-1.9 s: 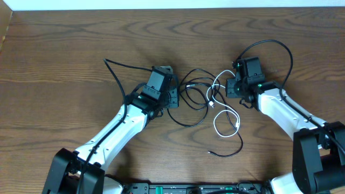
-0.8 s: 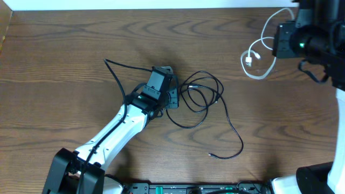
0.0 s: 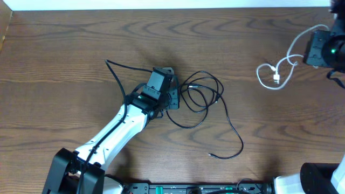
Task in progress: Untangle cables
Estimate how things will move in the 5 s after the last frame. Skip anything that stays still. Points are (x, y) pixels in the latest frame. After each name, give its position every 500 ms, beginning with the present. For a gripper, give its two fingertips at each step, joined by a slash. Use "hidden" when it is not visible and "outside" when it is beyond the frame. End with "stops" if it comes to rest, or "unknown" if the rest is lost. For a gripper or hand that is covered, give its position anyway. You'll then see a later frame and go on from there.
white cable: (288, 60) (322, 99) (322, 88) (338, 115) (340, 117) hidden hidden hidden hidden hidden hidden
robot's left gripper: (170, 95)/(179, 96) (169, 97)/(178, 98) (170, 96)/(179, 97) (174, 87)/(183, 88) stops
robot's right gripper: (314, 47)/(314, 47) outside outside outside outside outside outside outside outside outside outside

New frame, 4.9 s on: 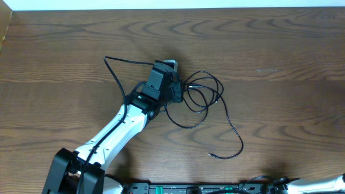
robot's left gripper: (175, 85)/(184, 86) (174, 87)/(184, 87) (174, 87)/(184, 87) (175, 82)/(186, 84) (160, 72)/(173, 73) (138, 78)/(153, 78) (128, 92)/(143, 91) (152, 95)/(165, 97) (182, 107)/(193, 114) (192, 114)/(203, 122) (195, 117)/(206, 126)
robot's right gripper: outside outside outside outside outside (288, 63)/(319, 73) (242, 79)/(270, 74) (246, 79)/(275, 78) (253, 79)/(283, 82) (259, 74)/(289, 80) (248, 65)/(277, 64)

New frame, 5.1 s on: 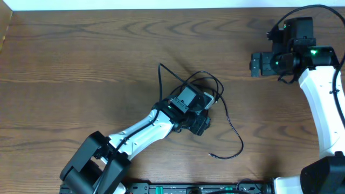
long black cable: (207, 115) (207, 115) (207, 115) (207, 115) (207, 115) (208, 114) (206, 107) (195, 111) (187, 114) stops
robot's left gripper: (198, 117)/(209, 126) (195, 113)/(207, 122) (196, 113)/(206, 120) (195, 112)/(207, 121) (195, 114)/(206, 123) (202, 115)/(203, 115) (178, 83)/(179, 84) (142, 77)/(143, 78) (130, 86)/(131, 86) (130, 87)/(132, 87) (137, 88)/(139, 88)
robot's right gripper: (251, 65)/(280, 64) (259, 65)/(287, 67) (259, 65)/(287, 67) (258, 65)/(286, 67) (258, 65)/(285, 67) (258, 65)/(285, 67) (246, 66)/(271, 67) (209, 93)/(229, 88) (199, 104)/(221, 98) (187, 105)/(206, 96) (180, 103)/(198, 93)

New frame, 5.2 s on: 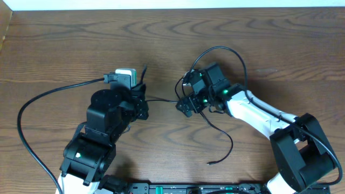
long black cable: (189, 113) (189, 106) (190, 103) (191, 105) (191, 107) (190, 107) (189, 107) (189, 109) (191, 117) (191, 124) (190, 127)
robot's left gripper: (144, 84)/(145, 84) (152, 70)/(154, 70) (157, 68)/(158, 68) (157, 70)/(158, 70) (157, 70)/(159, 70) (152, 73)/(153, 73) (151, 74)/(152, 74) (151, 74)/(152, 74) (150, 77)/(152, 78) (145, 80)/(153, 81) (147, 78)/(157, 80)
robot's right gripper: (177, 106)/(194, 94) (163, 110)/(178, 94) (164, 110)/(179, 95) (158, 104)/(173, 88) (165, 100)/(181, 83) (165, 99)/(181, 83) (161, 104)/(175, 88) (158, 97)/(164, 90) (165, 99)/(165, 99) (174, 103)/(174, 103) (186, 105)/(186, 105)

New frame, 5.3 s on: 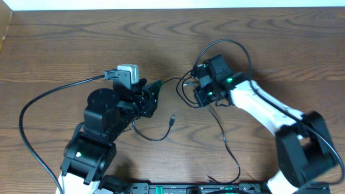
long black cable: (190, 129) (201, 104) (218, 82) (247, 76) (276, 90) (284, 99) (283, 94) (294, 95) (329, 101) hidden hidden
robot's left gripper: (147, 79)/(160, 82) (149, 83)/(162, 85) (149, 86)/(162, 88) (149, 86)/(162, 88) (149, 86)/(162, 88) (148, 87)/(161, 89) (148, 94)/(161, 96) (150, 96)/(162, 98) (150, 94)/(163, 96) (150, 93)/(163, 95) (151, 91)/(163, 93)
robot's right gripper: (197, 96)/(197, 96) (218, 79)/(218, 79) (234, 57)/(234, 57) (272, 55)/(272, 55) (318, 70)/(318, 70) (326, 76)/(326, 76) (329, 63)/(329, 63) outside outside outside outside

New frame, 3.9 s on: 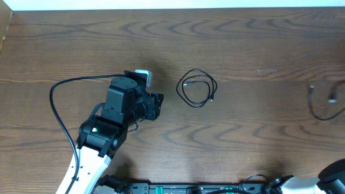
long black cable: (329, 101) hidden hidden hidden (340, 116) (340, 116) (339, 117) (339, 124) (340, 118) hidden hidden
robot's left gripper: (150, 94)/(163, 96) (150, 93)/(163, 95) (151, 92)/(163, 94) (151, 90)/(164, 92) (151, 90)/(164, 92) (151, 90)/(164, 92) (152, 90)/(164, 92) (153, 89)/(166, 91) (164, 90)/(176, 93) (166, 87)/(178, 90) (166, 86)/(178, 90)

